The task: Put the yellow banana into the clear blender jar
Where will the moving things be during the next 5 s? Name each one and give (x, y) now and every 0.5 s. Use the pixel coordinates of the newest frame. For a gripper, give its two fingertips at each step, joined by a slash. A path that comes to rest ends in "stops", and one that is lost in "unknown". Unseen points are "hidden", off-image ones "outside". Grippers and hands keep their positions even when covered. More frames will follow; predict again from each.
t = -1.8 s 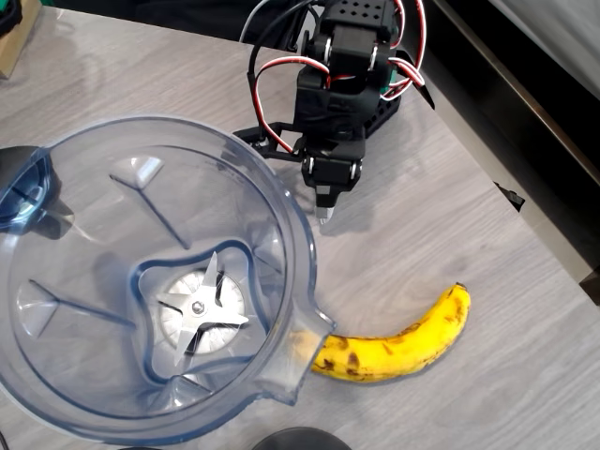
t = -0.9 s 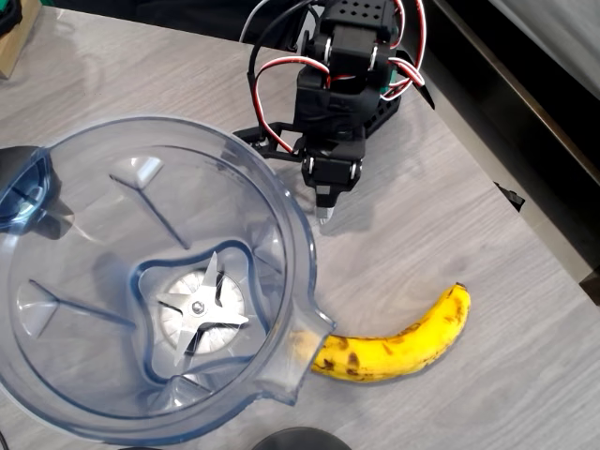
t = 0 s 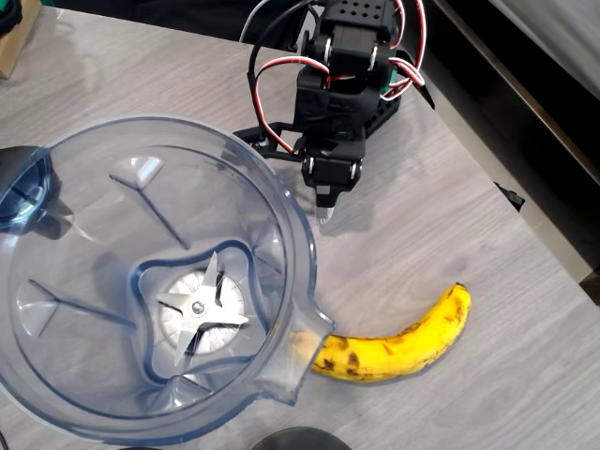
yellow banana with brown spots: (384, 351) (384, 351) (384, 351) (384, 351) (384, 351) (384, 351) (407, 343) (464, 322) (521, 302) (515, 215) (492, 111)
gripper: (323, 215)/(322, 216) (399, 214)/(400, 215) (424, 264)/(424, 265) (433, 328)/(440, 340) (421, 311)/(438, 344) (422, 312)/(439, 344) (425, 316)/(436, 334) (462, 313)/(475, 332) (569, 276)/(592, 289) outside outside

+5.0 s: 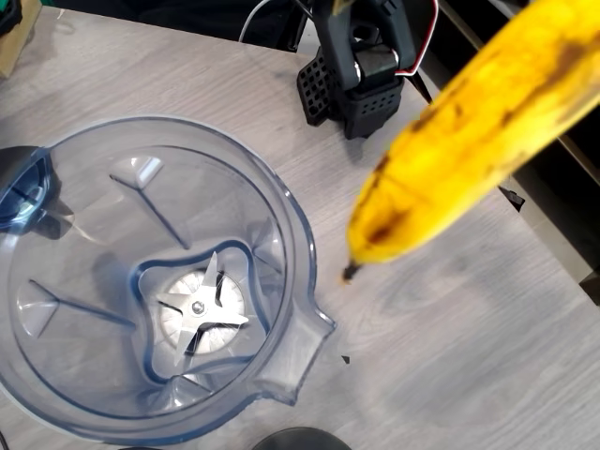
yellow banana with brown spots: (492, 111) (367, 184) (241, 257) (165, 304) (139, 321) stops
gripper: outside (504, 50)/(530, 4) (239, 316)/(228, 321) (221, 308)/(184, 331) (406, 231)/(410, 250) (347, 226)/(347, 226) (337, 224)/(337, 224) (335, 217)/(335, 217) (326, 215)/(326, 215) stops

